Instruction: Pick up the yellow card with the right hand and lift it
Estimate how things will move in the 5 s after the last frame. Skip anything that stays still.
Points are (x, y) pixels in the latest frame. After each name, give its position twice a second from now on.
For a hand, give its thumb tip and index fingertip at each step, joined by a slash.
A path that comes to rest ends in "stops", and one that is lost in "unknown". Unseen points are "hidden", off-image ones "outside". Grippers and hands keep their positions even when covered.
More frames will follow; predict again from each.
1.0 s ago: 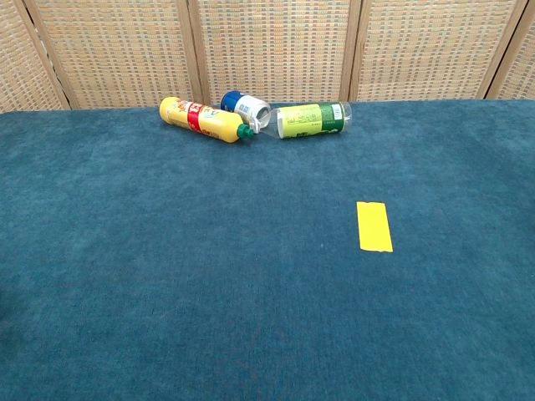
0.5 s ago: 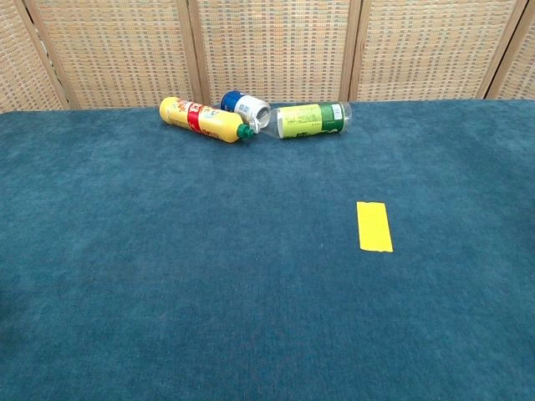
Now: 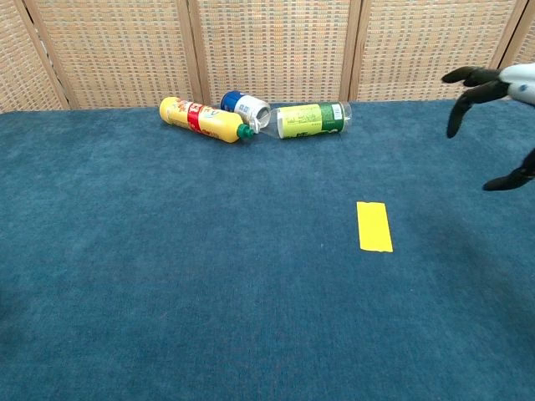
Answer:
yellow card: (374, 226) (374, 226) (374, 226) (374, 226) (374, 226) (374, 225) (374, 225) (374, 225) (374, 224) (373, 221) (374, 210)
right robot hand: (486, 187)/(451, 135) (420, 222)/(391, 181) (390, 249)/(362, 211) (379, 254)/(354, 217) (380, 238)/(358, 205) (382, 211)/(365, 189) (384, 242)/(365, 220) (381, 246)/(365, 226) (381, 241)/(373, 226) (379, 231)/(373, 226) (380, 200)/(376, 195)

